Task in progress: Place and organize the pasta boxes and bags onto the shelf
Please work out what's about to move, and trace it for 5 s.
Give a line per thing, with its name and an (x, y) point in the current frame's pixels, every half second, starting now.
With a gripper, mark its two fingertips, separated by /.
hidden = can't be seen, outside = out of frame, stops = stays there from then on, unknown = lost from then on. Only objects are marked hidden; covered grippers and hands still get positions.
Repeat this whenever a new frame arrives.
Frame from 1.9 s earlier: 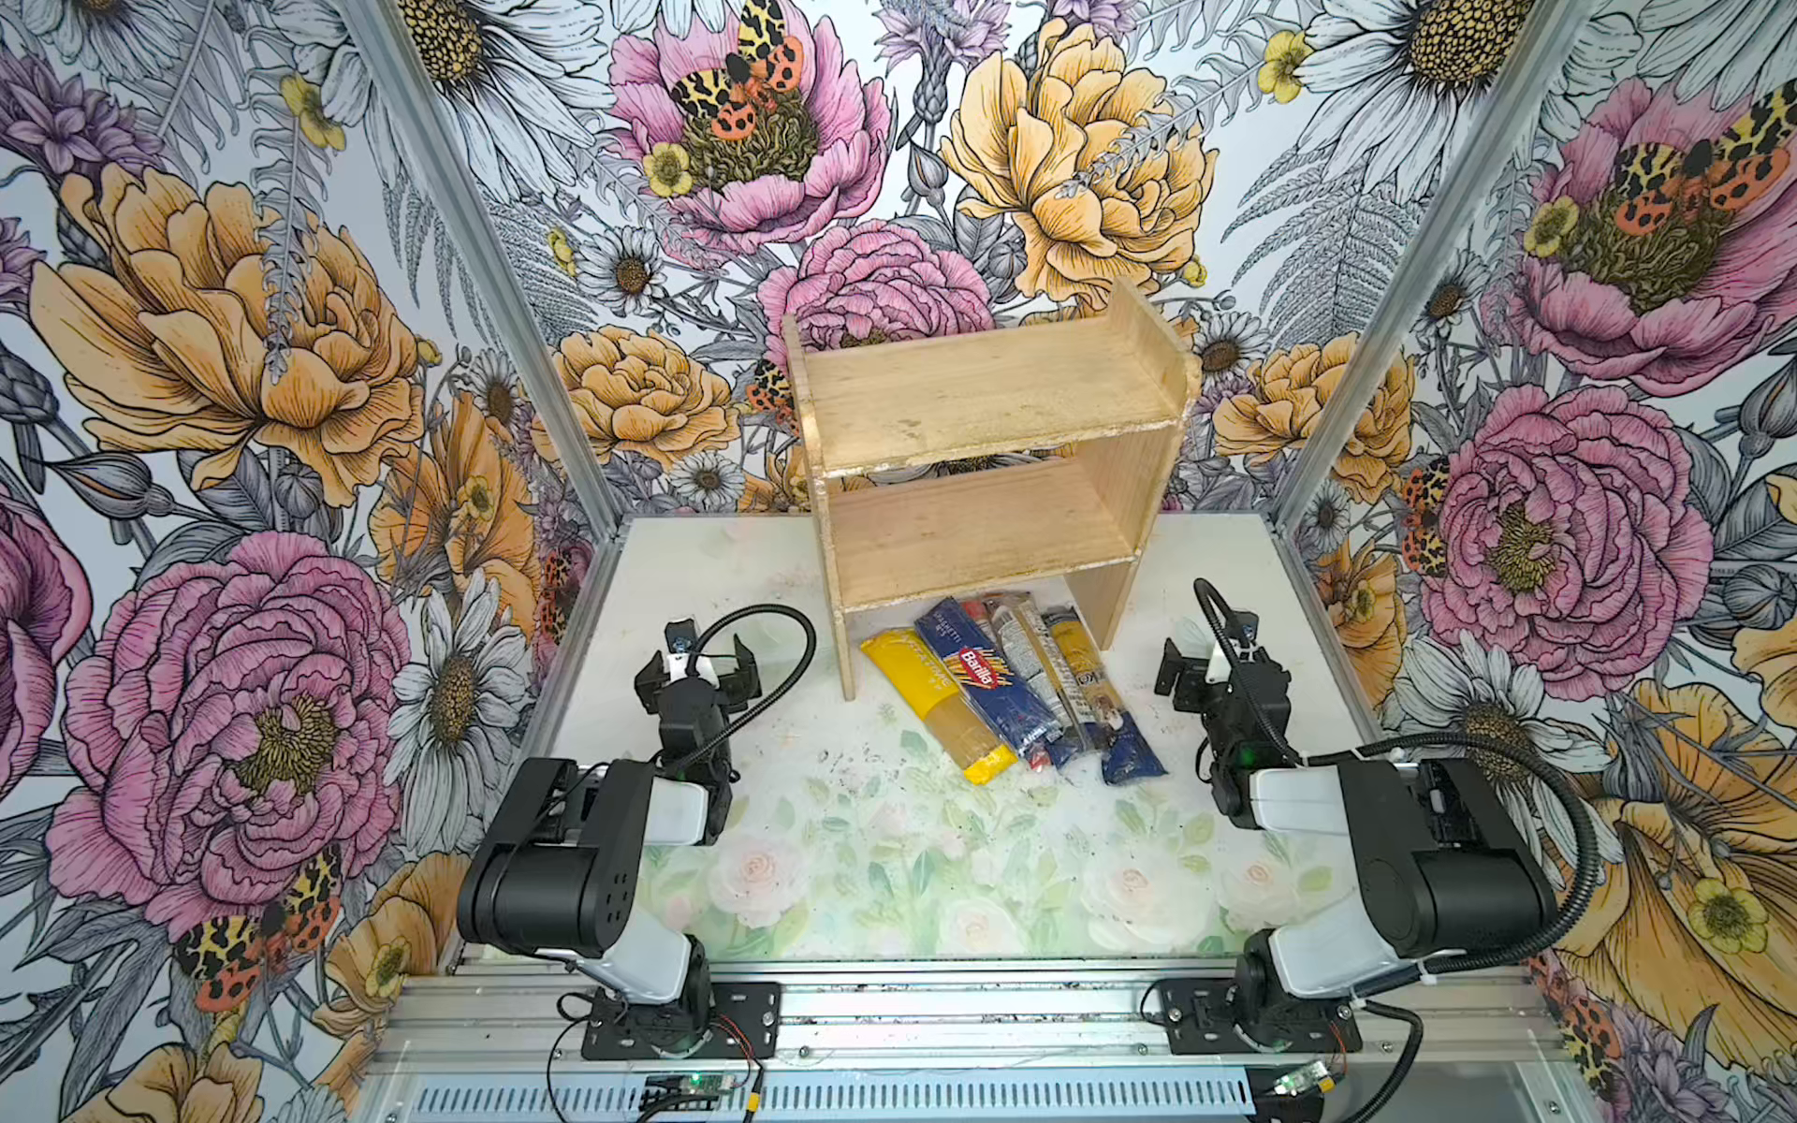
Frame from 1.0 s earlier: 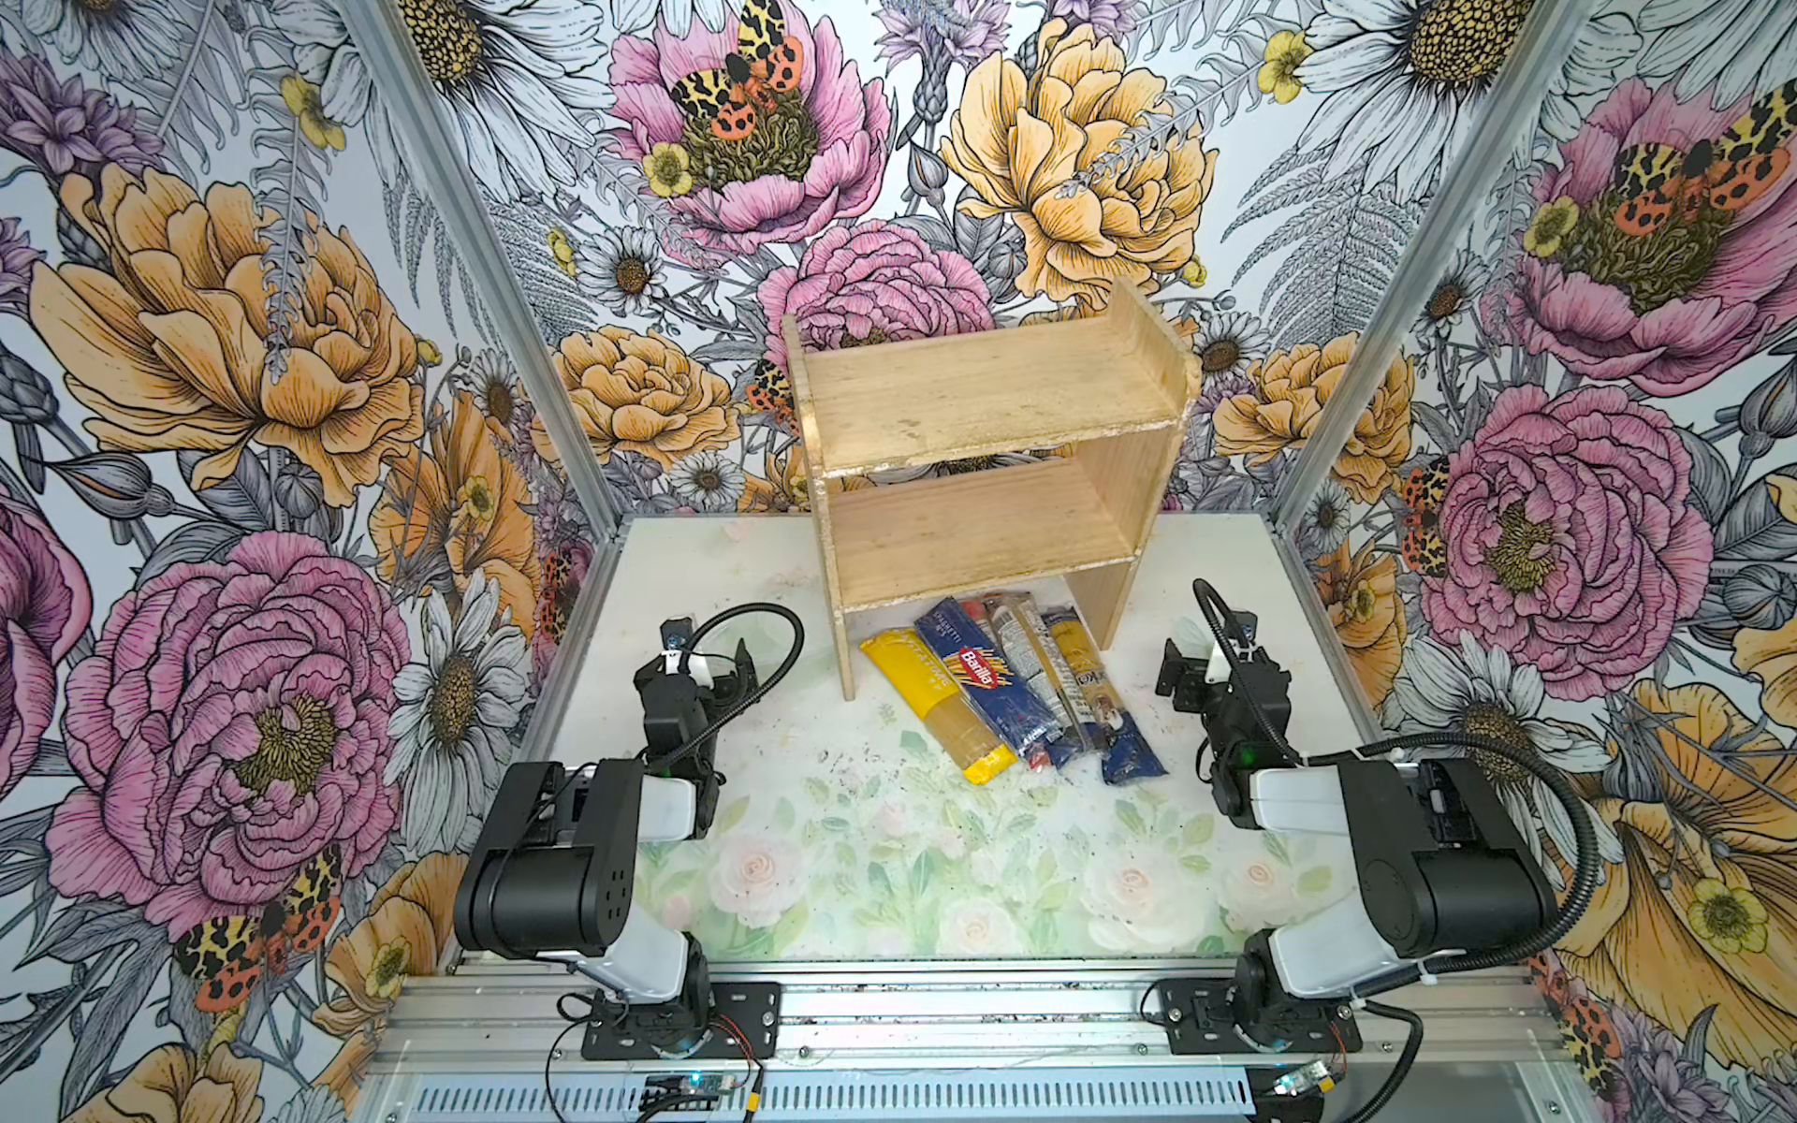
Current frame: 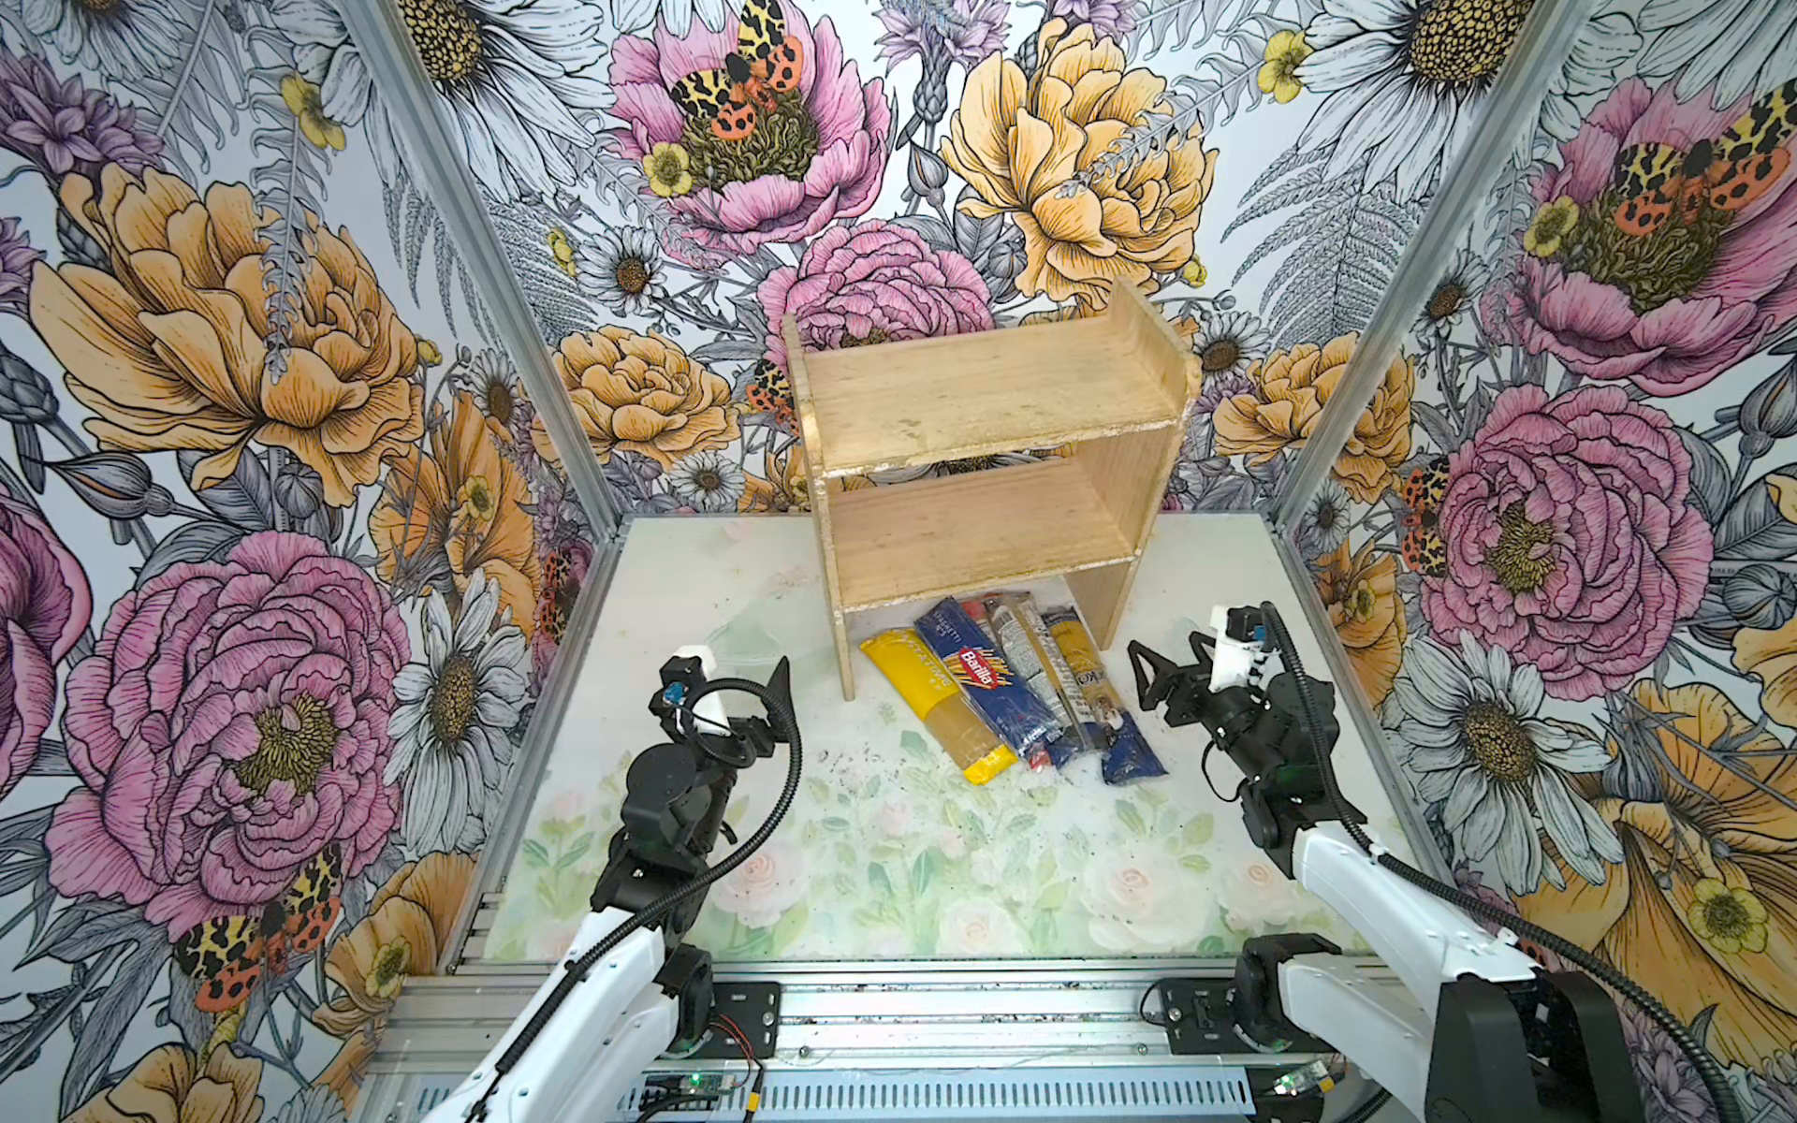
robot's left gripper: (706, 660)/(784, 662) (718, 684)/(793, 681) (741, 667)/(815, 659) (751, 650)/(823, 639) (759, 668)/(829, 656) (760, 674)/(829, 661) (759, 693)/(828, 681) (765, 712)/(833, 701) stops
robot's right gripper: (1131, 645)/(1189, 637) (1111, 653)/(1166, 643) (1114, 631)/(1172, 626) (1128, 610)/(1186, 613) (1116, 631)/(1172, 633) (1092, 651)/(1143, 650) (1020, 702)/(1070, 683) (998, 734)/(1050, 709) (980, 717)/(1032, 687) (989, 725)/(1027, 700) (978, 729)/(998, 718)

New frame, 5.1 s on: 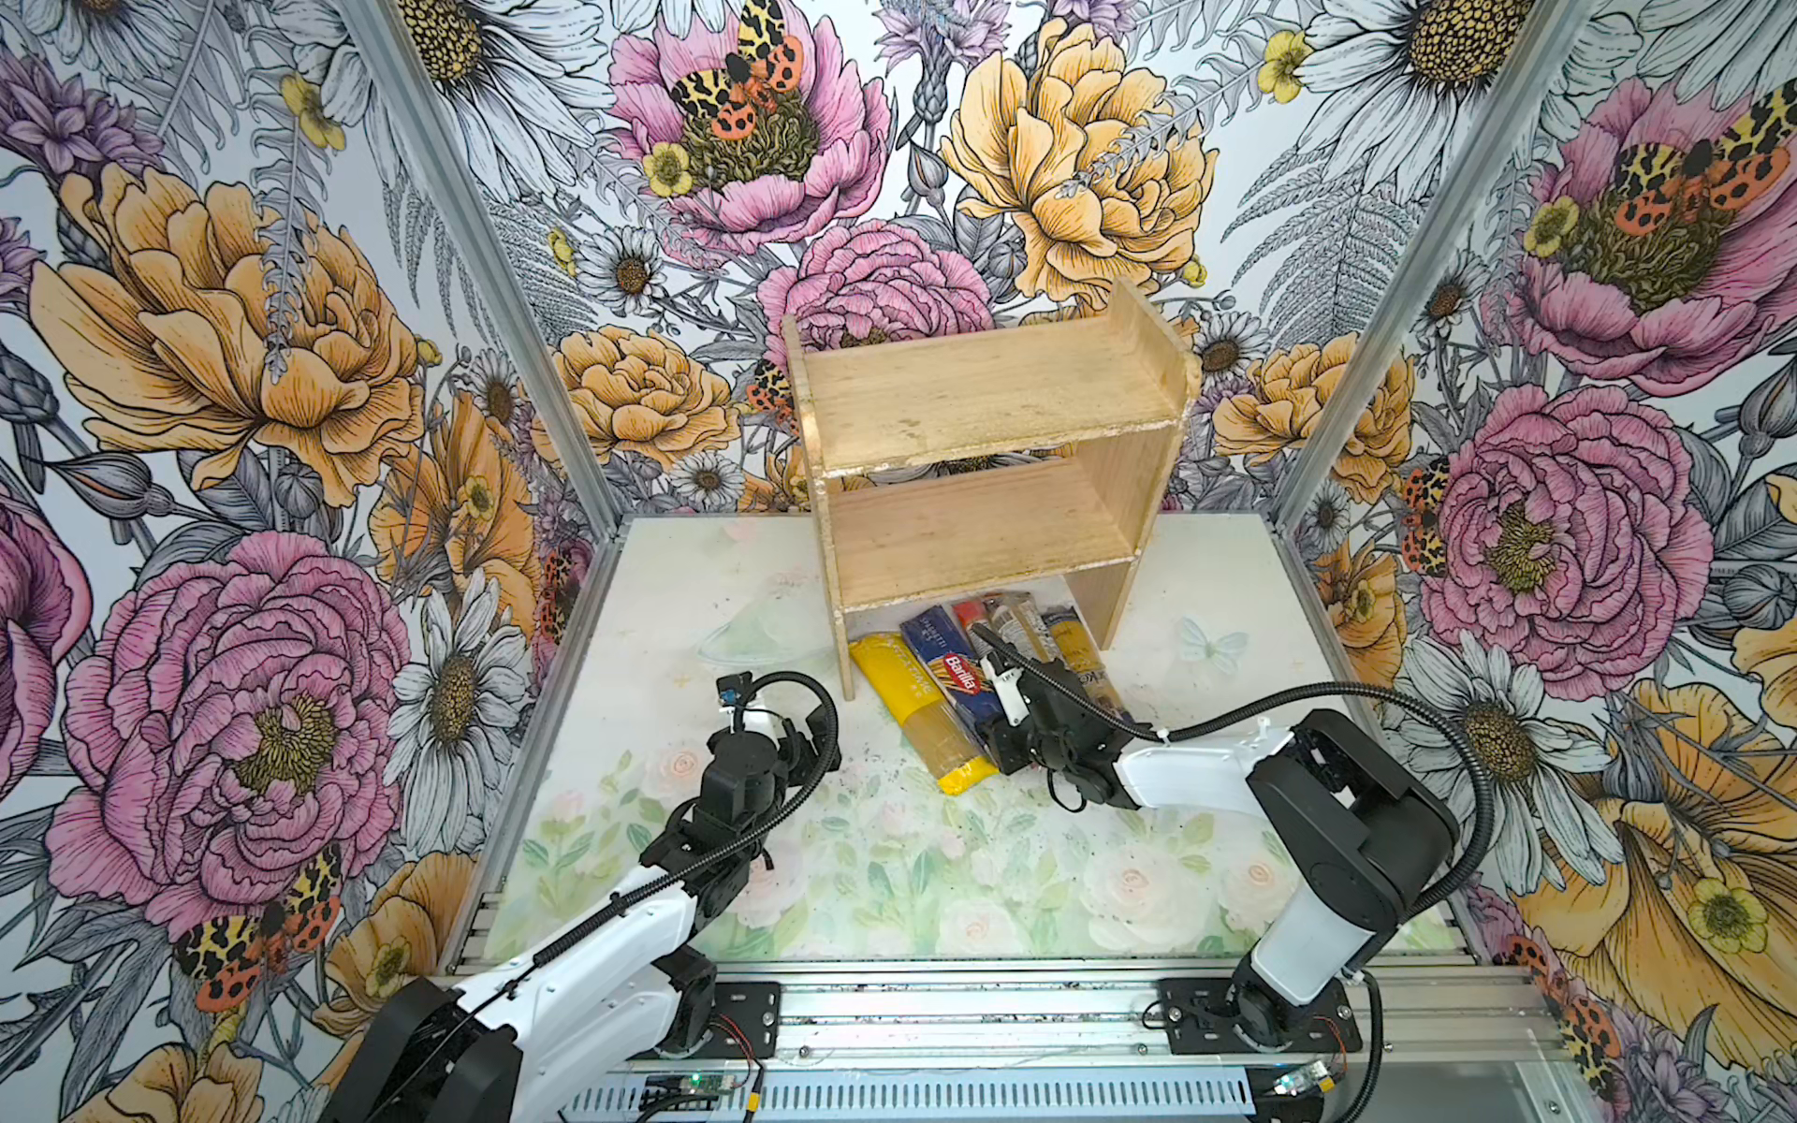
blue Barilla pasta pack: (966, 685) (977, 702) (1000, 719) (1012, 681) (1025, 608) (1014, 545) (991, 466) (898, 396) (895, 371) (890, 359) (886, 359)
robot's right gripper: (977, 729)/(998, 718) (988, 740)/(1009, 732) (1014, 755)/(1036, 748) (1033, 712)/(1057, 705) (1064, 648)/(1086, 641) (1045, 597)/(1066, 589) (1012, 519)/(1040, 516) (911, 451)/(943, 449) (882, 430)/(915, 431) (877, 420)/(910, 423) (887, 413)/(919, 416)

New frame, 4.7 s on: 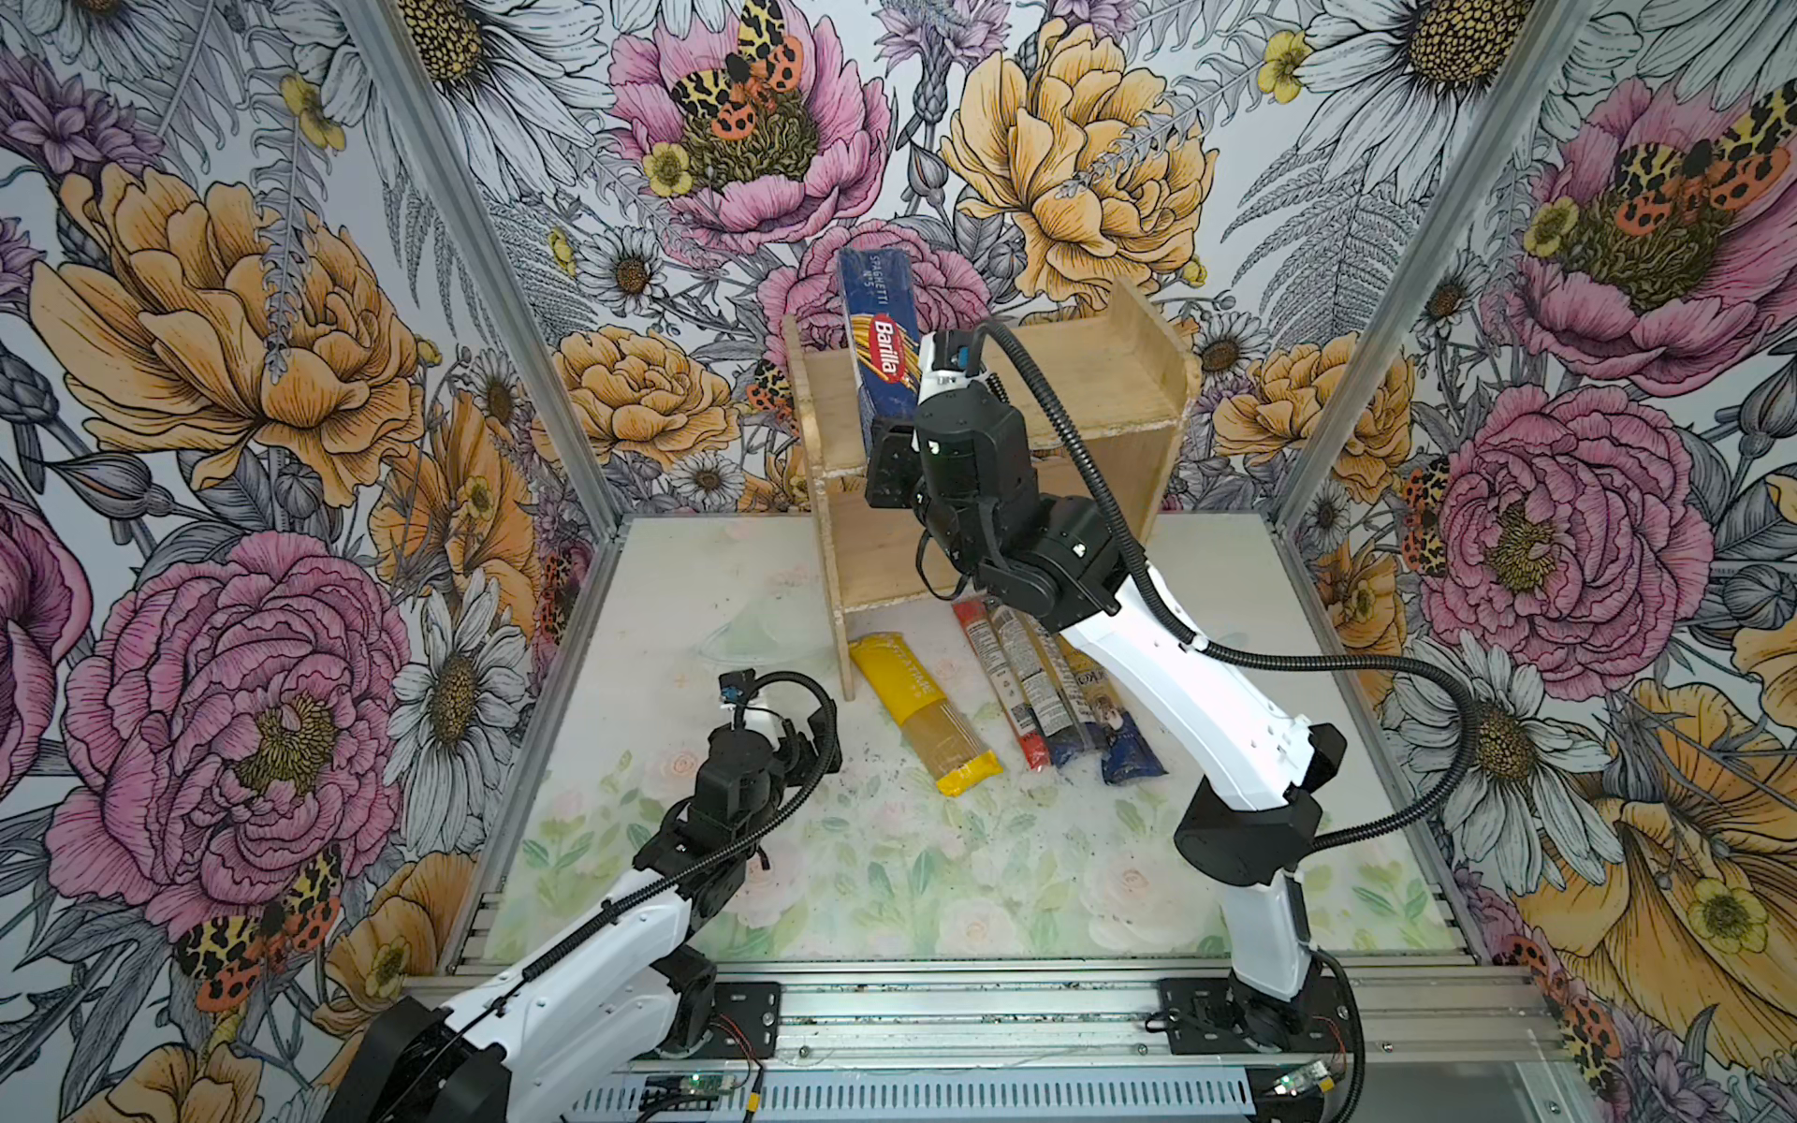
blue Barilla pasta pack: (887, 359) (885, 359) (882, 359) (880, 361) (878, 365) (873, 380) (870, 388) stops
robot's left gripper: (762, 713)/(832, 706) (761, 713)/(831, 705) (761, 713)/(831, 705) (761, 712)/(830, 704) (760, 711)/(830, 703) (760, 710)/(829, 702) (758, 710)/(828, 702) (757, 710)/(827, 702) (756, 711)/(826, 703) (772, 712)/(841, 705) (808, 708)/(877, 708)
robot's right gripper: (882, 418)/(915, 420) (879, 419)/(911, 421) (873, 419)/(904, 422) (872, 420)/(904, 422) (865, 419)/(902, 422) (863, 414)/(902, 419) (864, 409)/(908, 414) (844, 409)/(915, 413) (915, 439)/(994, 429) (1061, 620)/(1131, 601) (1066, 715)/(1140, 717)

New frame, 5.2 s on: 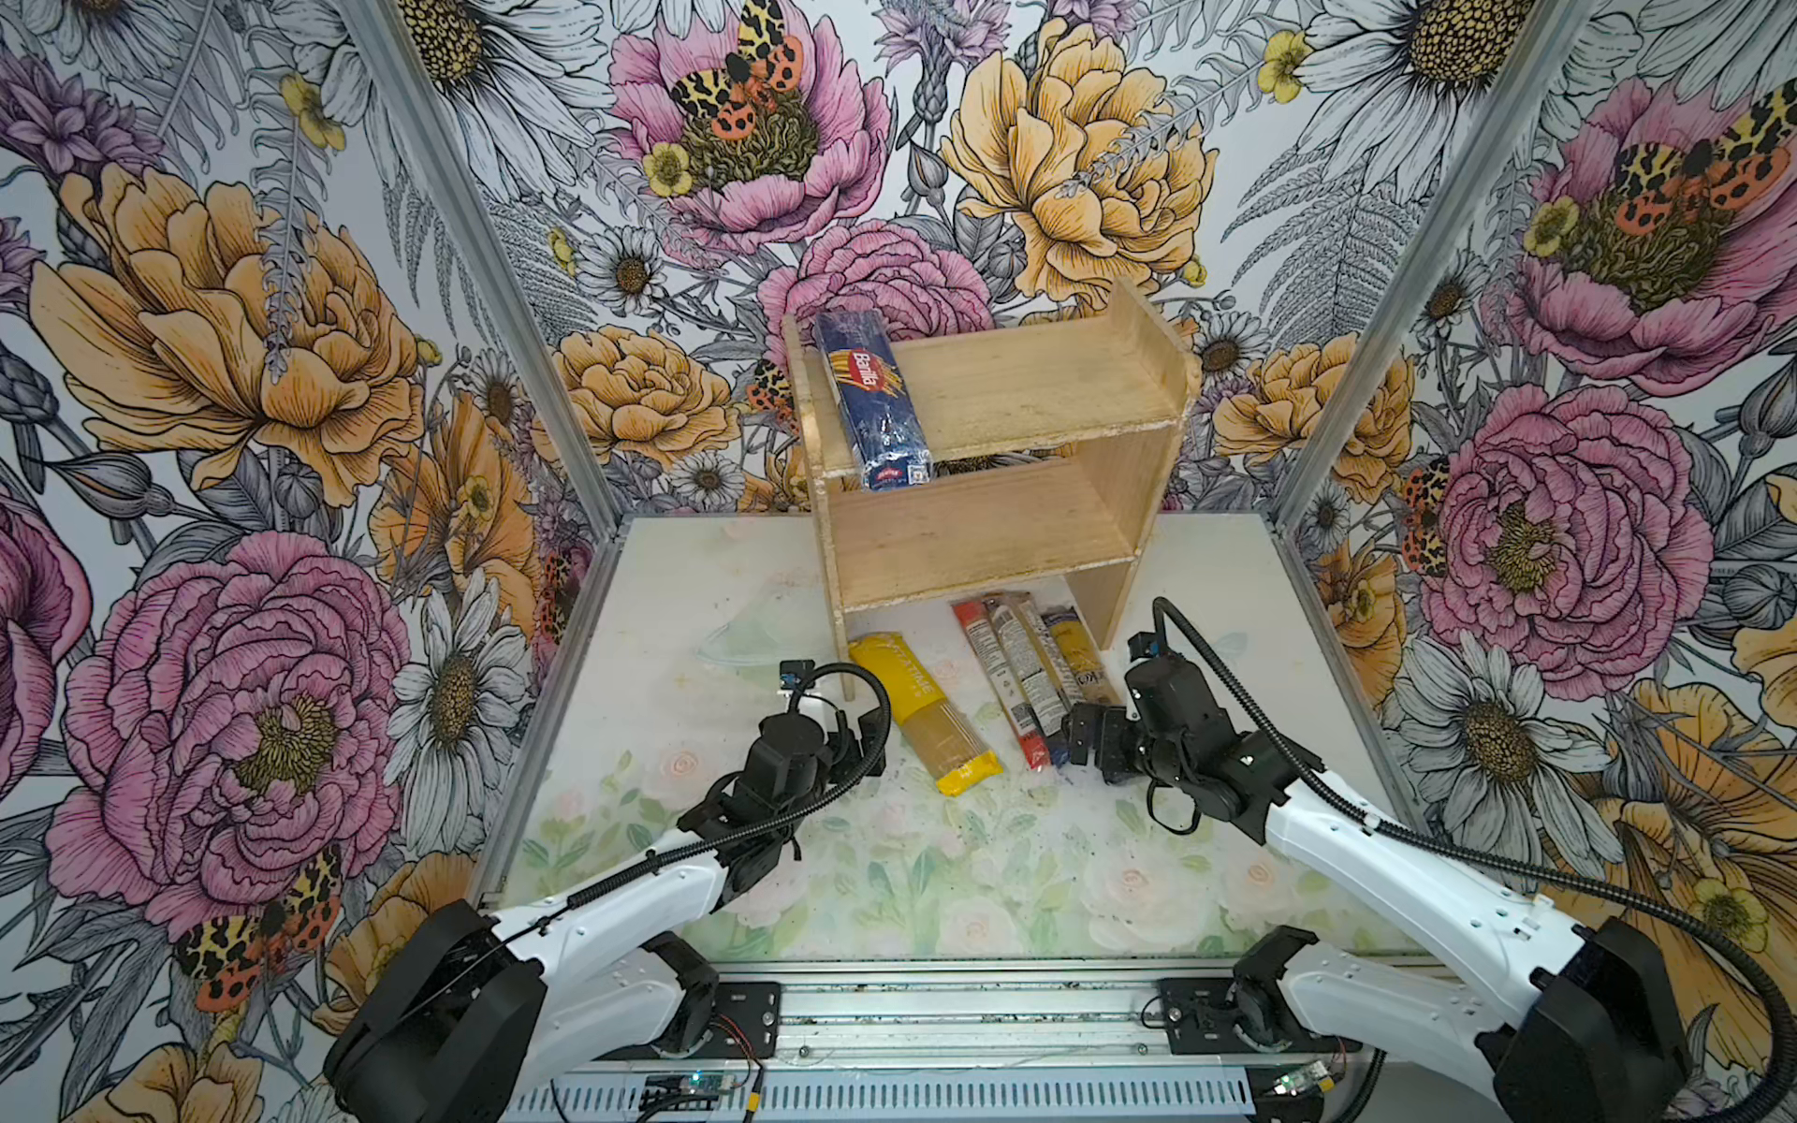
white-labelled spaghetti bag with blue end: (1045, 677) (1045, 677) (1045, 677) (1045, 677) (1045, 677) (1052, 679) (1058, 690) (1069, 677) (1079, 646) (1090, 592) (1085, 532)
robot's right gripper: (1064, 724)/(1135, 727) (1033, 720)/(1101, 711) (1030, 710)/(1094, 701) (1027, 719)/(1086, 710) (1028, 720)/(1078, 713) (1049, 717)/(1071, 714) (1055, 731)/(1077, 729) (1067, 732)/(1089, 733) (1081, 687)/(1102, 690) (1096, 648)/(1114, 649) (1099, 594)/(1118, 593)

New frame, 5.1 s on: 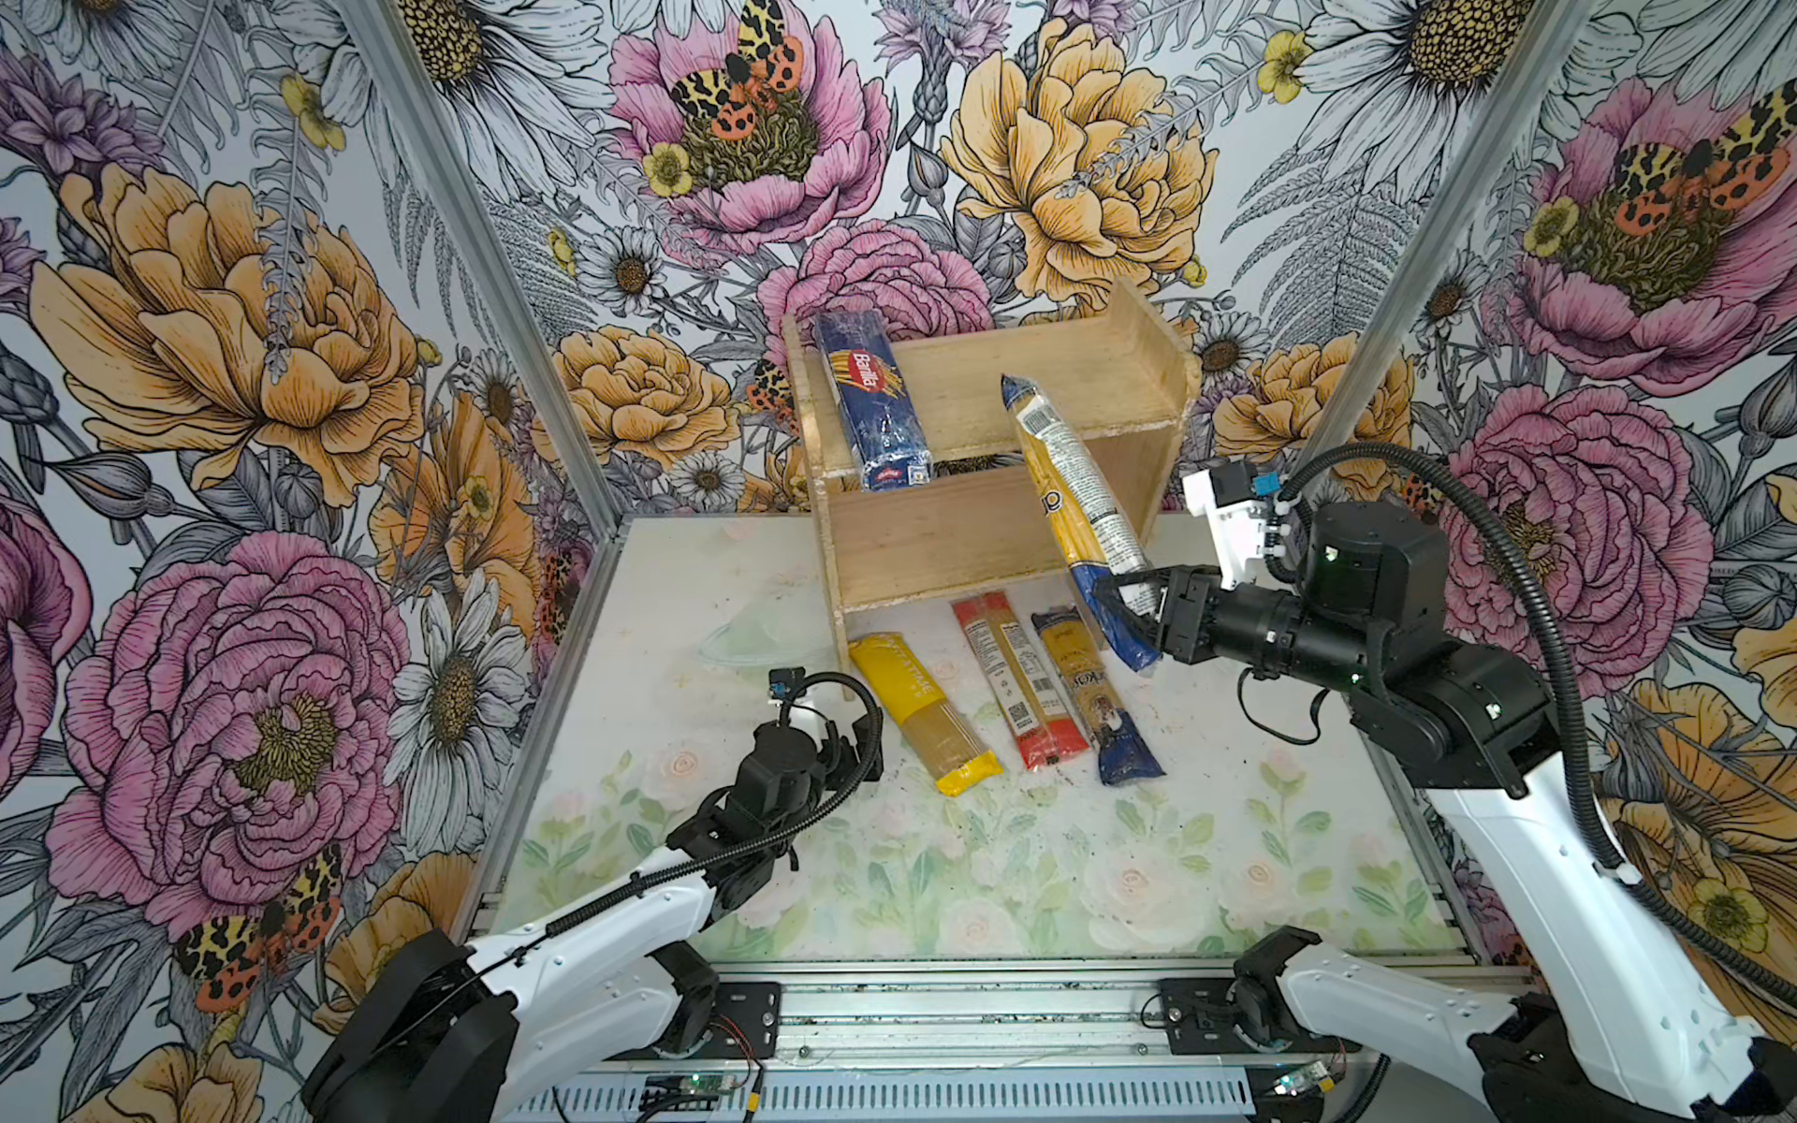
white-labelled spaghetti bag with blue end: (1084, 519) (1082, 403) (1070, 331) (1028, 340) (977, 357) (991, 354) (991, 354) (989, 354) (986, 360) (971, 390) (971, 390)
robot's right gripper: (1098, 584)/(1117, 583) (1083, 465)/(1103, 466) (1065, 396)/(1089, 401) (1024, 393)/(1050, 394) (985, 413)/(1014, 410) (997, 408)/(1027, 406) (990, 410)/(1020, 407) (989, 409)/(1019, 407) (987, 408)/(1017, 405) (978, 385)/(1018, 383) (971, 379)/(1018, 376)

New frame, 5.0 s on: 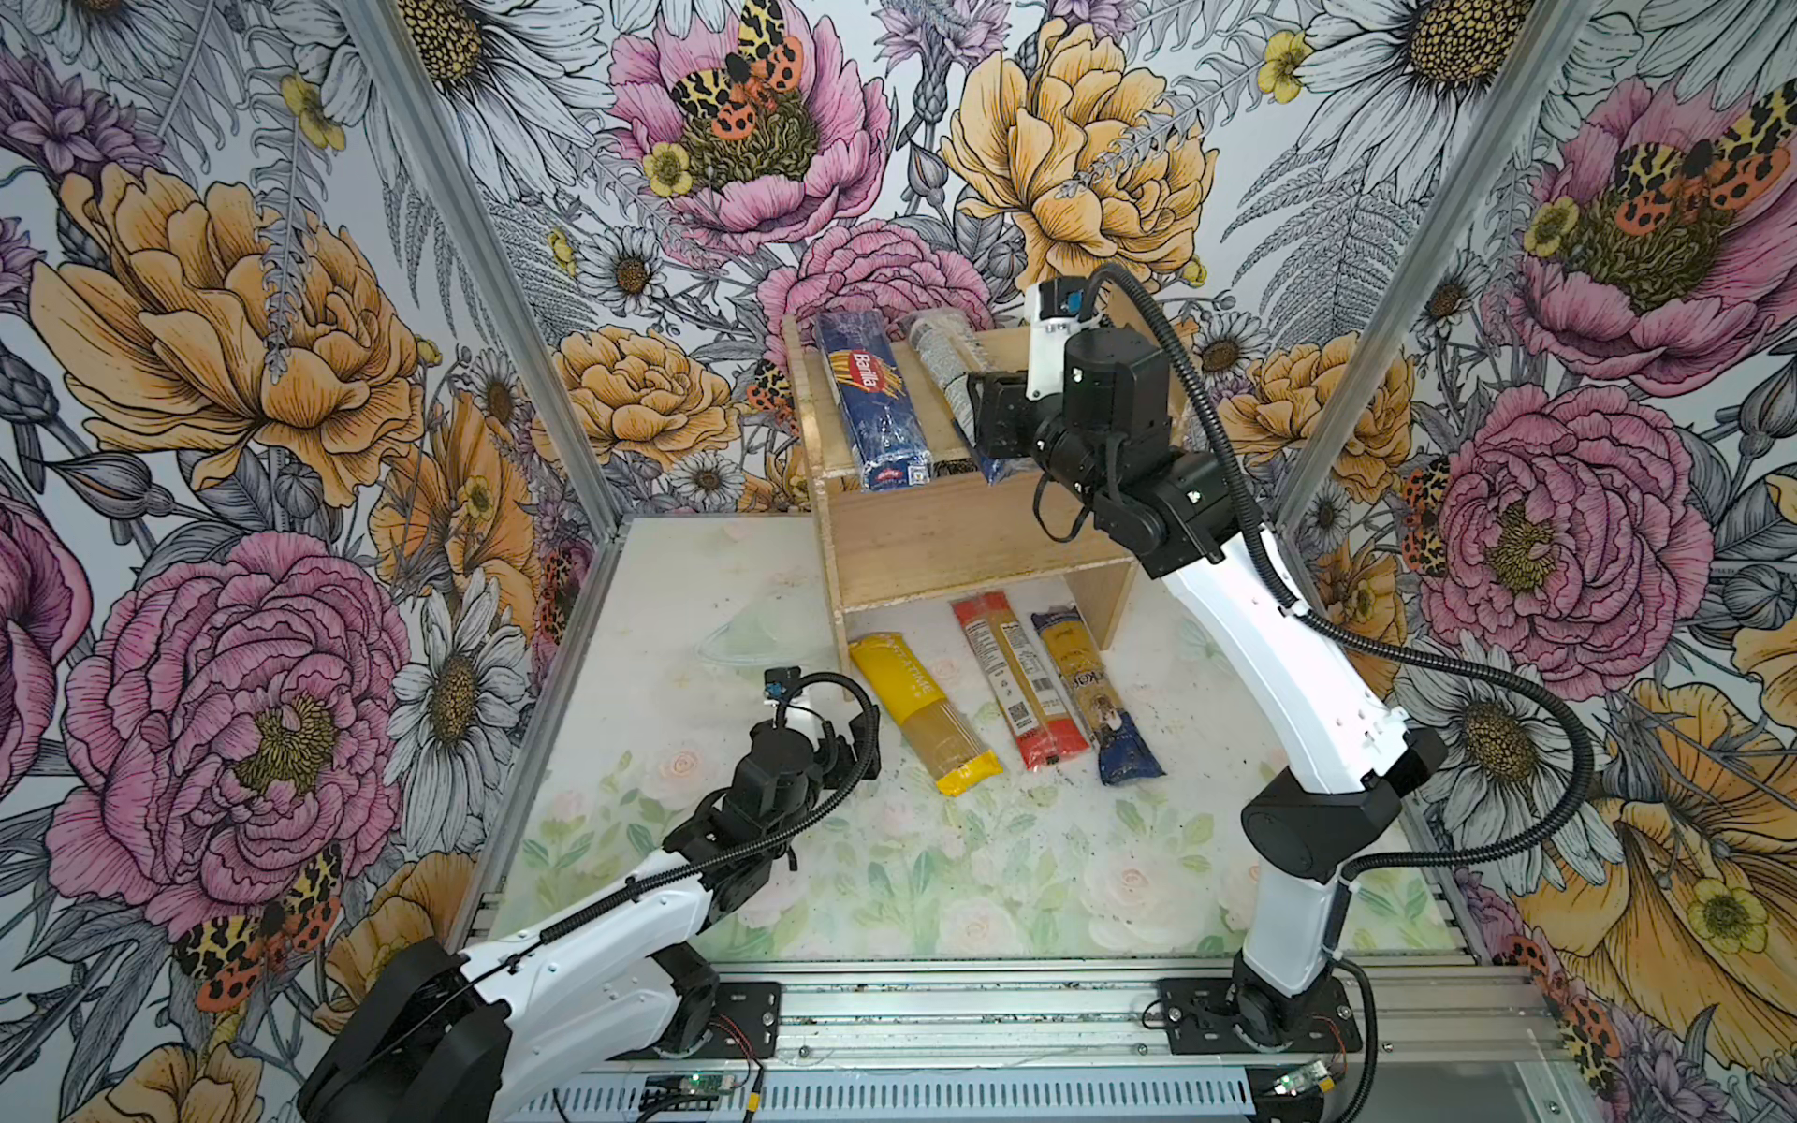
robot's right gripper: (971, 379)/(1018, 376) (984, 379)/(1052, 366) (1054, 480)/(1130, 459) (1079, 603)/(1149, 595) (1076, 669)/(1141, 670) (1083, 711)/(1150, 718) (1094, 738)/(1164, 749) (1098, 747)/(1164, 760) (1094, 748)/(1156, 756) stops

